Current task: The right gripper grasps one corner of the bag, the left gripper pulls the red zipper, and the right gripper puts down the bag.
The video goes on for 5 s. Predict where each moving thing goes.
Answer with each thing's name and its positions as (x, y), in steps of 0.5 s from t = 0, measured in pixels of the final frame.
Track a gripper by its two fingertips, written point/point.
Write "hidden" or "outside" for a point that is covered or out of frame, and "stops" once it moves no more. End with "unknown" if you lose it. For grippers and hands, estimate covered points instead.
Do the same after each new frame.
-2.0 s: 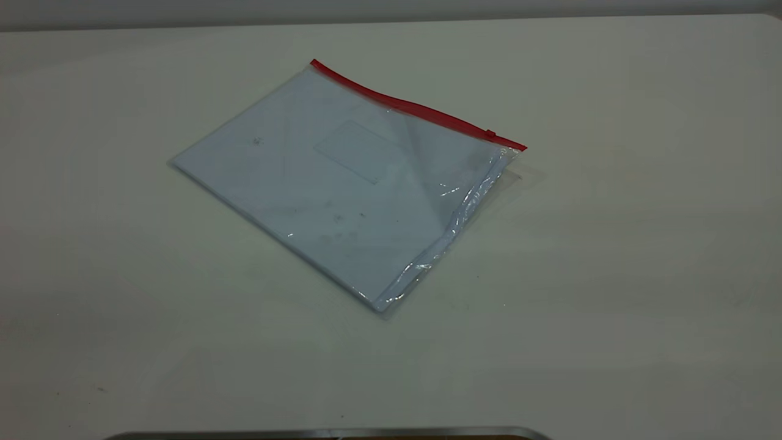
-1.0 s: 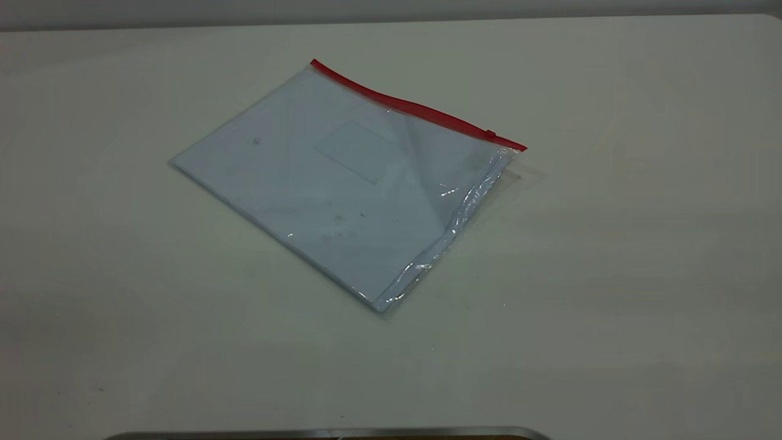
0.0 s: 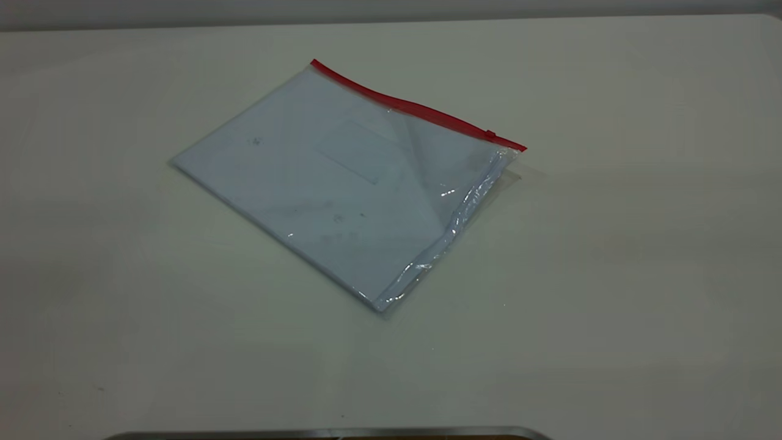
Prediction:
clear plastic bag with red zipper: (354, 178) (354, 178) (354, 178) (351, 178) (345, 176) (341, 179) (397, 274) (348, 233) (343, 233) stops
robot's left gripper: outside outside outside outside outside outside outside (395, 63)/(413, 62) (445, 88)/(459, 89) (448, 96)/(453, 97) (439, 93)/(450, 93)
robot's right gripper: outside outside (643, 122)/(684, 132) (551, 136)/(578, 154) (474, 151)/(500, 165) (460, 151)/(462, 152) (517, 183)/(519, 183) (441, 122)/(442, 122) stops

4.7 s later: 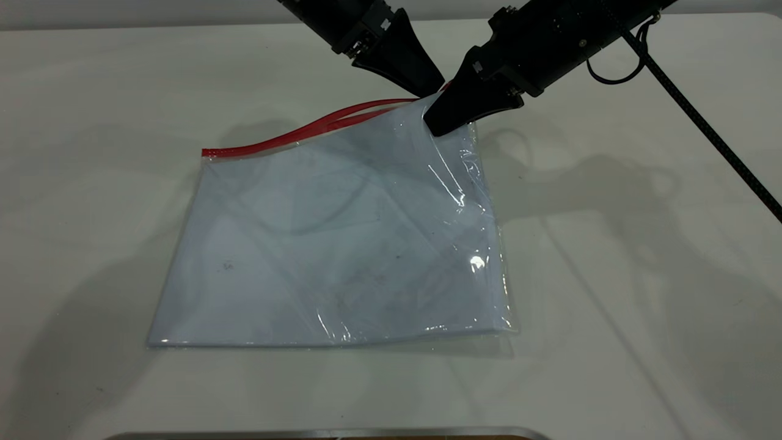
clear plastic bag with red zipper: (343, 233) (340, 229) (338, 220) (336, 206) (335, 203) (334, 200) (345, 193) (361, 181) (377, 164) (399, 135) (411, 125)
robot's left gripper: (443, 95)/(450, 95) (443, 81)/(454, 79) (434, 58)/(443, 55) (435, 57)/(444, 55) (432, 65)/(438, 64) (427, 72)/(432, 72) (429, 72)/(430, 72) (409, 48)/(411, 47) (360, 64)/(361, 64) (281, 80)/(282, 80) (235, 99)/(237, 99)
robot's right gripper: (438, 122)/(439, 122) (435, 119)/(436, 119) (432, 100)/(433, 100) (435, 100)/(436, 99) (432, 94)/(433, 94) (431, 92)/(432, 92) (432, 92)/(433, 91) (443, 50)/(444, 50) (449, 22)/(450, 23) outside outside

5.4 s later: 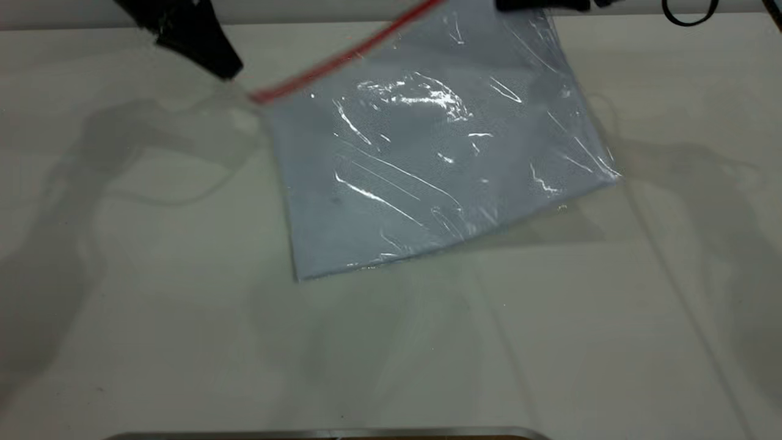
clear plastic bag with red zipper: (430, 131) (449, 187) (450, 194) stops
robot's left gripper: (245, 70)/(250, 68) outside outside stops
robot's right gripper: (507, 1)/(509, 2) (562, 105)/(589, 101) (732, 131)/(778, 125) outside outside outside stops

